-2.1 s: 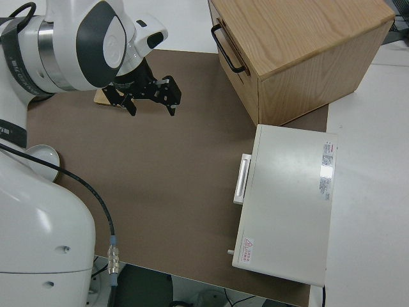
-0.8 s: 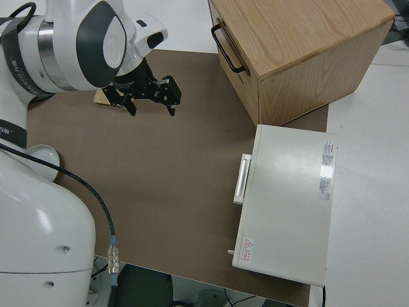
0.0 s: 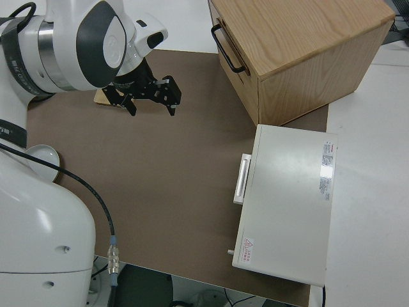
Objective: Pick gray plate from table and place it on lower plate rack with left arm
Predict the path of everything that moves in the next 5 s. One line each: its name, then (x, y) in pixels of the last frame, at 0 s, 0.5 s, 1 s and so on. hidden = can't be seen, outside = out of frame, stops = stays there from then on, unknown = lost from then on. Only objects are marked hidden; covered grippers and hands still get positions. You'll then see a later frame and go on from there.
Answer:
gray plate: (40, 164) (40, 164) (40, 164) (40, 164) (40, 164) (40, 164) (40, 164) (40, 164) (38, 161) (33, 150) (13, 138)

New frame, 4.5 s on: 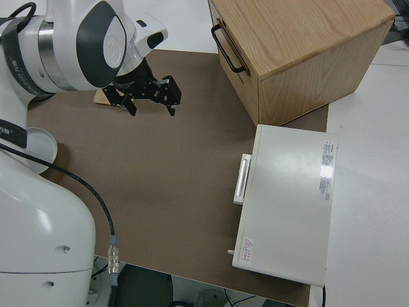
gray plate: (34, 151) (15, 139) (3, 132) hidden hidden hidden hidden hidden hidden hidden hidden

